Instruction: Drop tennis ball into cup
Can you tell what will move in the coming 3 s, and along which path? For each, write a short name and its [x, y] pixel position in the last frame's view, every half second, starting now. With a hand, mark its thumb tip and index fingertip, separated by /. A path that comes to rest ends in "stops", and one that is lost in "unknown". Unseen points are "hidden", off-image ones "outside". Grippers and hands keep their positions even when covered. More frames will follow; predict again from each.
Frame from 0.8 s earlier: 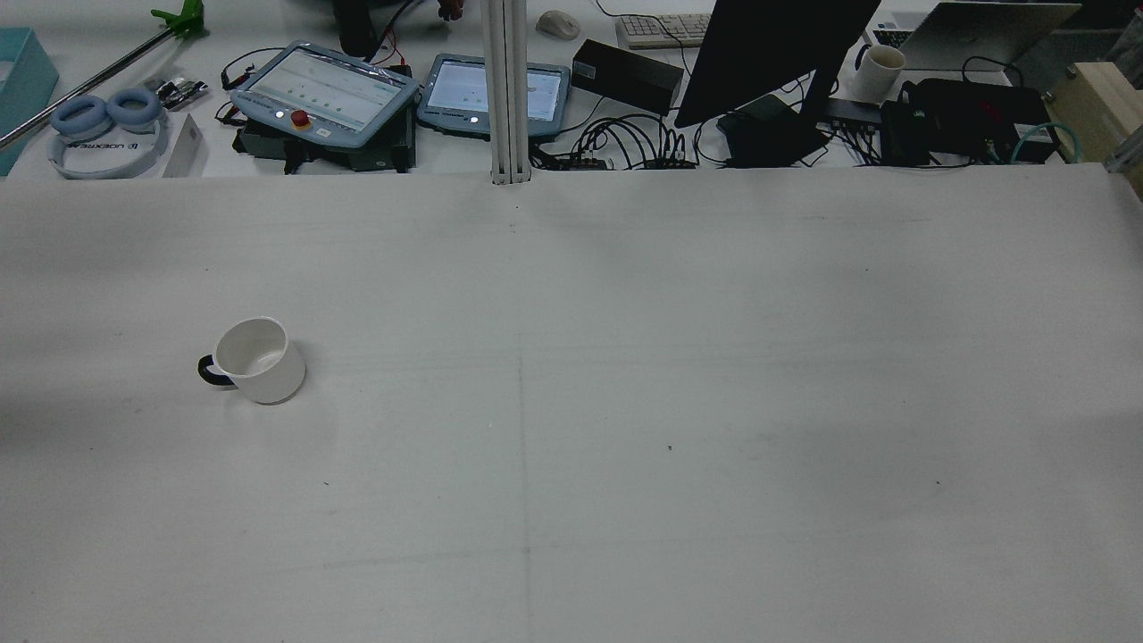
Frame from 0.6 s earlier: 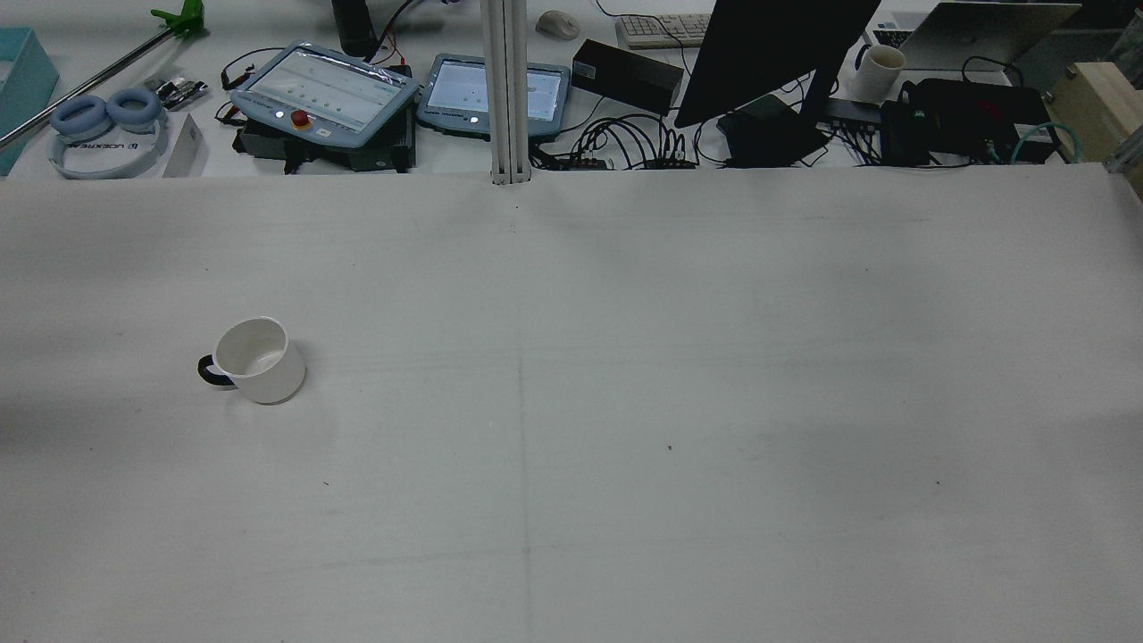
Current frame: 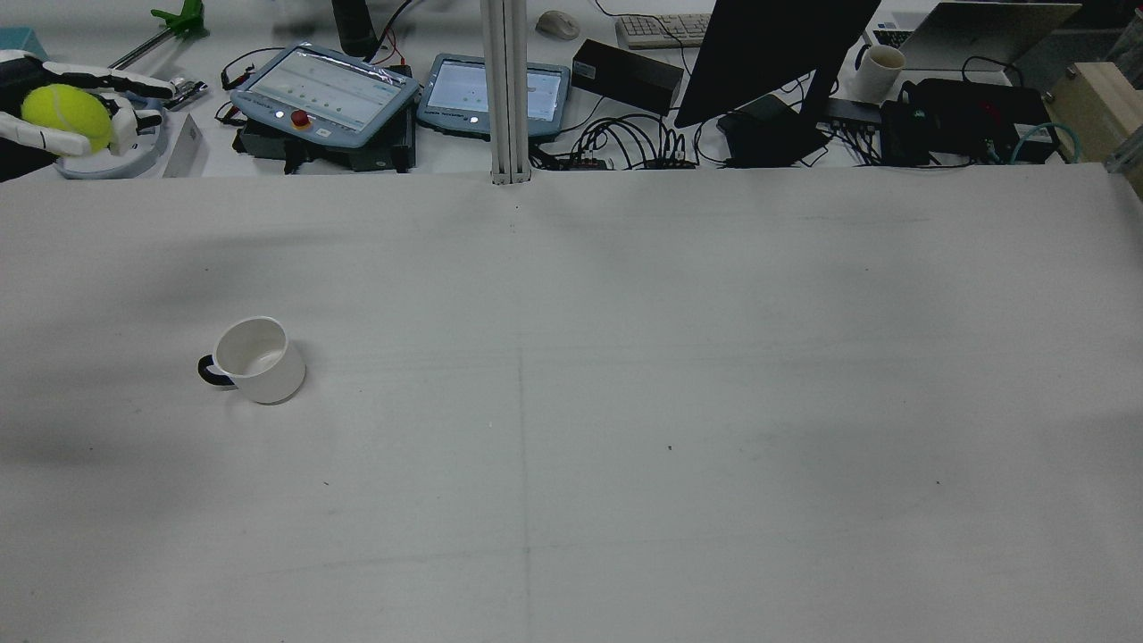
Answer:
yellow tennis ball: [68, 118] [148, 218] [191, 271] [234, 323] [264, 359] stops
black and white robot hand: [86, 146]/[173, 91] [162, 247]/[242, 190] [174, 260]/[249, 198] [186, 272]/[256, 205] [177, 252]/[244, 191] [37, 66]/[72, 23] outside

